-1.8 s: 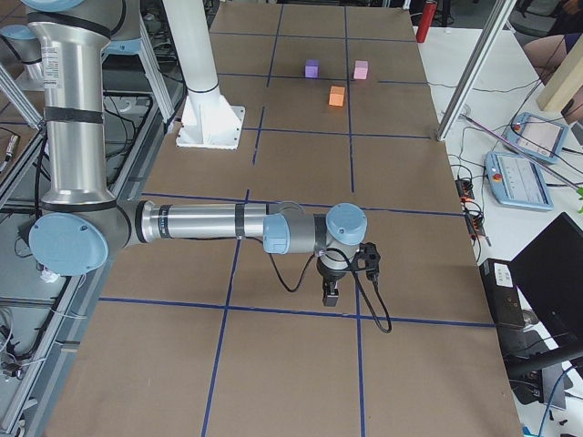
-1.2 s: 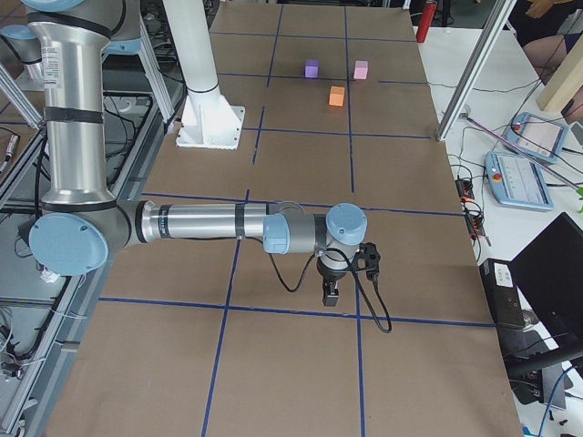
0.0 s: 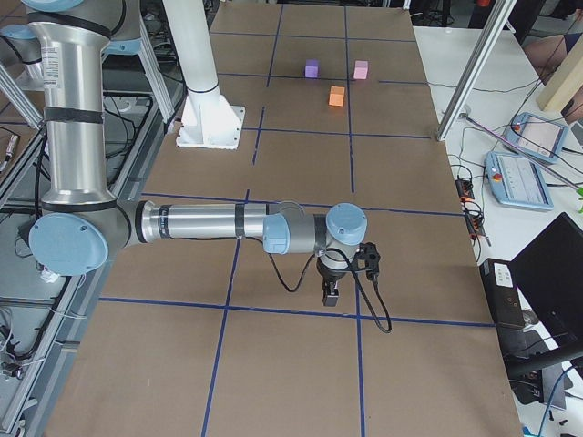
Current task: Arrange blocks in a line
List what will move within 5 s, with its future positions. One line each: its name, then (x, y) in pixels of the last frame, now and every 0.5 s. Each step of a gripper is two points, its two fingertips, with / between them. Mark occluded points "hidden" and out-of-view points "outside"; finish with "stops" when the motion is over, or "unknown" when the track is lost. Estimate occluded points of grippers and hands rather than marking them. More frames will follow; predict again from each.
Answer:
robot's left gripper: outside (344, 3)/(340, 9) (347, 34)/(343, 41) (342, 63)/(339, 72) (336, 74)/(332, 84) (336, 81)/(333, 91) (334, 87)/(331, 97) (332, 91)/(329, 102) (332, 93)/(330, 104) (333, 97)/(331, 104) (338, 86)/(336, 93)

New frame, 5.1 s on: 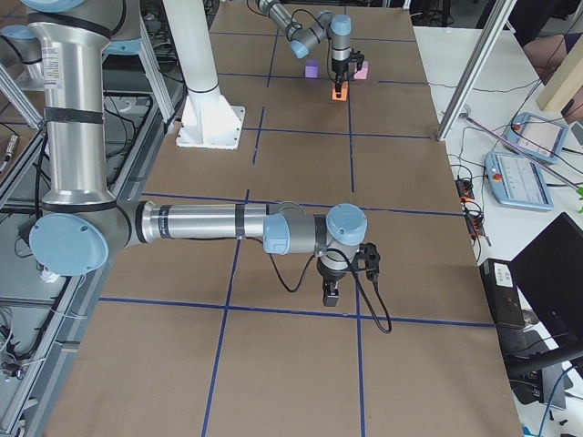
orange block: (340, 91) (341, 71) (342, 53) (341, 59) (339, 63) (338, 66) stops
red bottle: hidden hidden hidden (473, 1) (458, 5) (438, 11) (420, 16) stops
robot's left gripper: (339, 81)/(338, 88) (341, 60)/(340, 67) (337, 55)/(336, 61) (336, 61)/(336, 67) (331, 69)/(331, 75) (331, 70)/(330, 76) (330, 70)/(330, 76) (330, 70)/(329, 76) (330, 71)/(329, 76) (330, 67)/(329, 77) (329, 63)/(329, 71)

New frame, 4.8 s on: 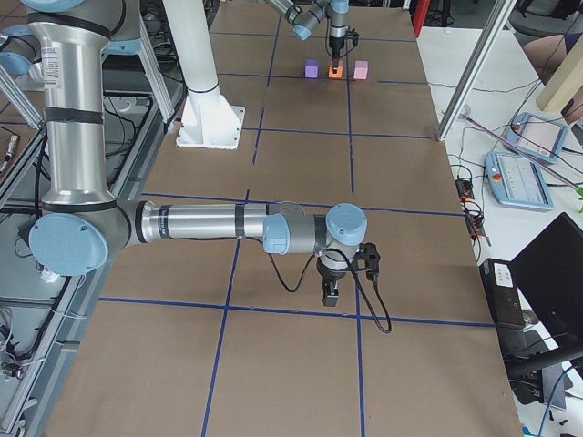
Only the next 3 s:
robot's left gripper: (330, 65)/(329, 74) (332, 50)/(332, 58) (337, 34)/(338, 42) (341, 22)/(340, 31) outside/(342, 2) outside outside

